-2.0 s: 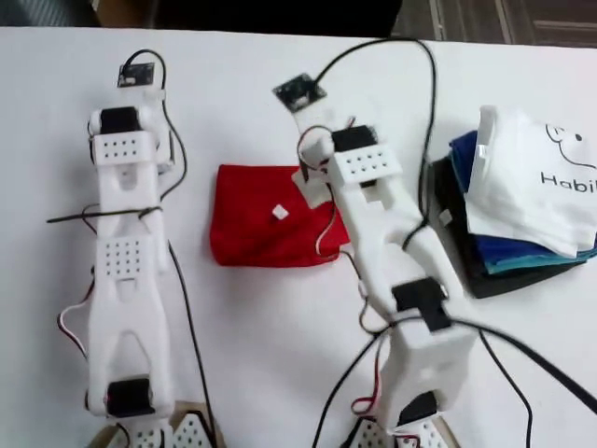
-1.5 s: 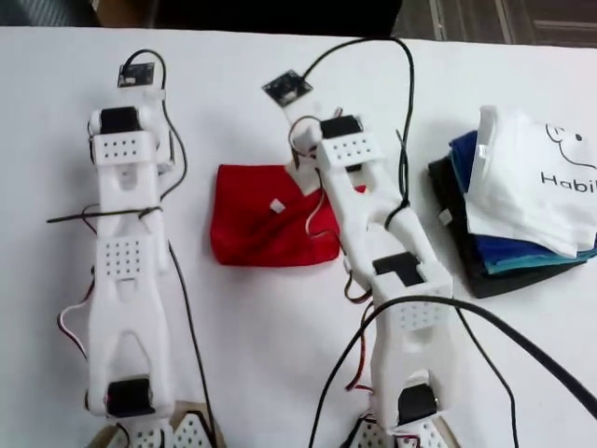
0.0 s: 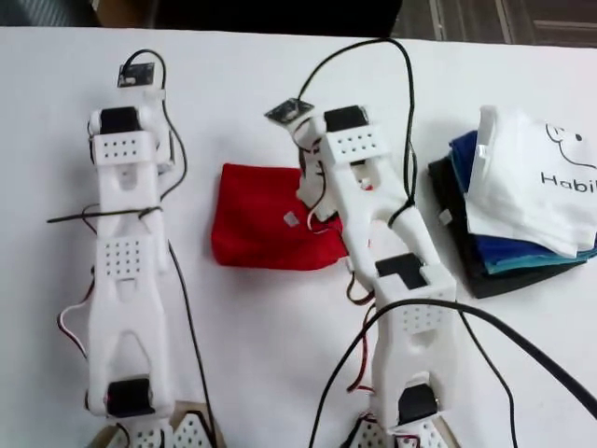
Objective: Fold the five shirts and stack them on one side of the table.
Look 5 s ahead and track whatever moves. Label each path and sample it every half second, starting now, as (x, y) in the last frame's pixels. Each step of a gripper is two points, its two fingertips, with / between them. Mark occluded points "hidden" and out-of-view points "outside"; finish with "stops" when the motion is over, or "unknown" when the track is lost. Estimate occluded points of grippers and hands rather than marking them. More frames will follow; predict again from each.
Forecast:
red shirt: (288, 217) (289, 219) (289, 220) (290, 224) (291, 230) (293, 231) (294, 230) (295, 221) (296, 213) stops
right gripper: (337, 214)/(346, 205) (341, 215)/(352, 205) (336, 205)/(347, 196) (338, 224)/(347, 216) (345, 245)/(354, 238) (351, 257)/(360, 249) (356, 253)/(364, 244) (349, 213)/(358, 206) (345, 179)/(354, 172) (339, 172)/(350, 163) (307, 190)/(315, 176)

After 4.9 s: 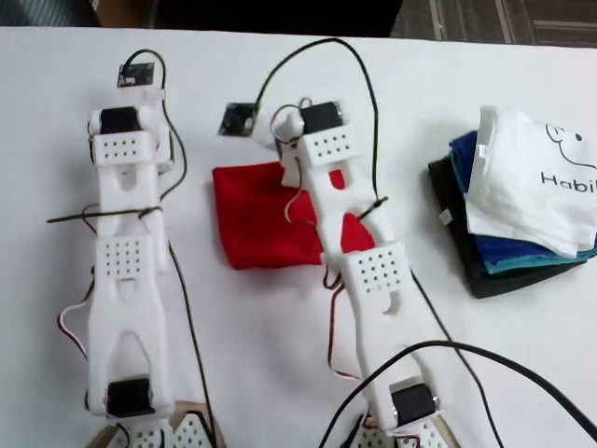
red shirt: (296, 213) (296, 214) (300, 218) (323, 230) (337, 240) (340, 246) (340, 249) (339, 250) (331, 253) (332, 249) (342, 240)
right gripper: (309, 189)/(317, 175) (301, 195)/(306, 183) (306, 195)/(310, 185) (340, 207)/(348, 200) (368, 217)/(377, 211) (383, 218)/(392, 211) (383, 223)/(392, 216) (377, 225)/(386, 217) (369, 224)/(379, 216) (368, 219)/(377, 211) (372, 210)/(383, 202)

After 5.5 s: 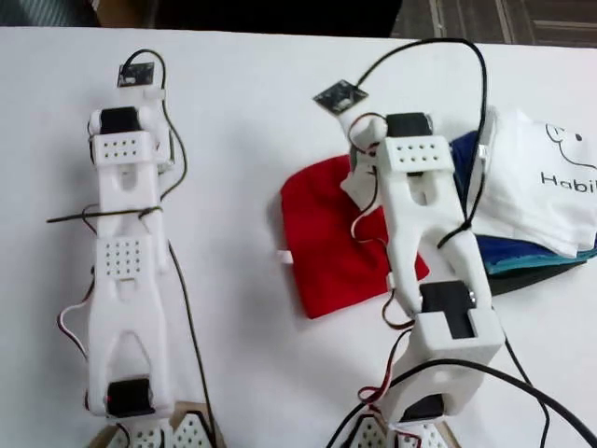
red shirt: (352, 231) (356, 231) (361, 231) (362, 231) (360, 231) (366, 224) (395, 193) (439, 175) (489, 151) (519, 160) (527, 164)
right gripper: (377, 202)/(388, 192) (392, 211)/(405, 199) (407, 219)/(422, 206) (405, 225)/(418, 213) (400, 222)/(410, 214) (405, 212)/(414, 205) (425, 178)/(434, 172) (467, 163)/(477, 158) (522, 144)/(533, 140) (565, 158)/(575, 156) (576, 176)/(586, 172)

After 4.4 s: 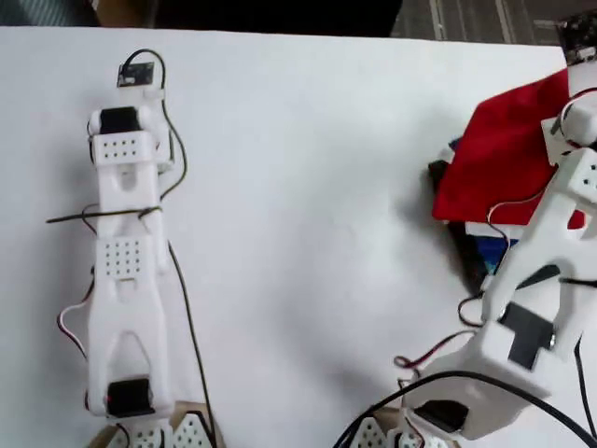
red shirt: (518, 159) (525, 163) (532, 165) (534, 166) (542, 167) (544, 172) (540, 178) (539, 183) (538, 190) stops
right gripper: (562, 155)/(573, 152) (574, 172)/(584, 169) (578, 183)/(590, 180) (561, 195)/(580, 195) (577, 206)/(590, 206) (545, 184)/(558, 184) (482, 147)/(501, 149) (488, 160)/(507, 161) (501, 167)/(514, 162) (507, 169)/(519, 163) (486, 129)/(506, 130)

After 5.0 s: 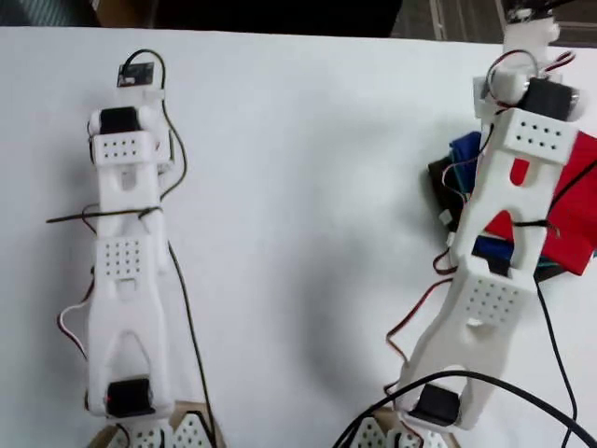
red shirt: (540, 193) (540, 193) (532, 181) (524, 171) stops
left gripper: (143, 147)/(154, 147) (143, 147)/(154, 147) (143, 147)/(154, 147) (143, 147)/(154, 147) (143, 147)/(154, 147) (142, 138)/(154, 139) (127, 114)/(139, 115) (90, 88)/(102, 87) (54, 65)/(69, 63) (51, 175)/(68, 177) (114, 308)/(126, 310)
right gripper: (486, 129)/(506, 130) (486, 140)/(499, 141) (475, 143)/(486, 142) (461, 145)/(472, 143) (455, 135)/(470, 130) (495, 127)/(514, 122) (521, 161)/(538, 160) (463, 214)/(478, 213) (410, 259)/(424, 256) (400, 276)/(412, 273) (389, 307)/(400, 304)

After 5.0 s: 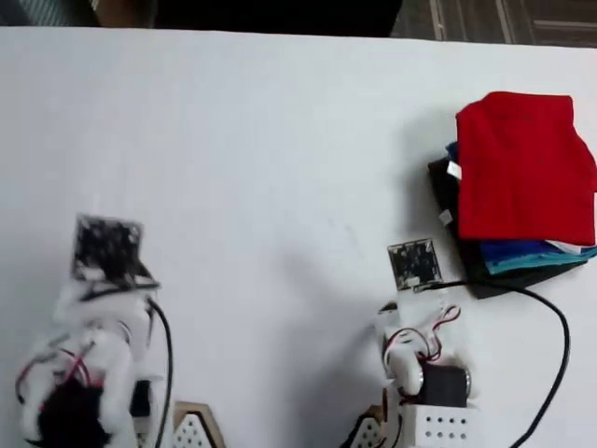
left gripper: (114, 308)/(126, 310) (131, 315)/(142, 316) (135, 318)/(146, 317) (142, 318)/(153, 318) (149, 318)/(159, 319) stops

